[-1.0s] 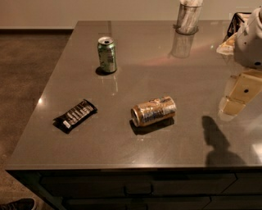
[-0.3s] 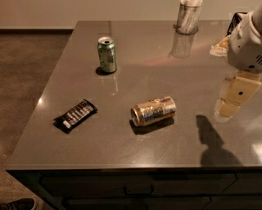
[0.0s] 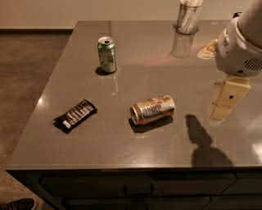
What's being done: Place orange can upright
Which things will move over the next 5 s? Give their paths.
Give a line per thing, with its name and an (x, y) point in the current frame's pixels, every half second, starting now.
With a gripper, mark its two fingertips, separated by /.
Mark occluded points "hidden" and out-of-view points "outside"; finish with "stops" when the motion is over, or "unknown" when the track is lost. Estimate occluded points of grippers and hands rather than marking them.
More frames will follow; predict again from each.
orange can: (152, 110) (151, 109) (151, 109) (151, 109) (151, 109) (151, 109) (151, 109) (157, 99) (163, 82) (163, 74) (159, 72)
robot gripper: (213, 123)/(198, 56) (203, 127)/(177, 64) (191, 132)/(158, 78) (182, 135)/(149, 84) (169, 137)/(138, 87) (159, 130)/(141, 93) (149, 124)/(144, 100) (152, 111)/(148, 88) (154, 89)/(152, 71) (153, 79)/(154, 63) (149, 74)/(153, 60)

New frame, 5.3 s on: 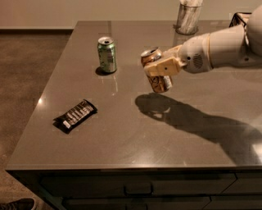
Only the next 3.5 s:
orange can: (156, 70) (155, 69) (154, 69) (151, 69) (149, 70) (147, 72) (146, 73) (148, 76)
robot gripper: (146, 71)/(152, 57) (146, 69)/(153, 57) (144, 68)/(152, 57) (142, 68)/(150, 58) (140, 70)/(148, 59) (139, 72)/(147, 61) (138, 73)/(146, 62) (137, 83)/(157, 57)

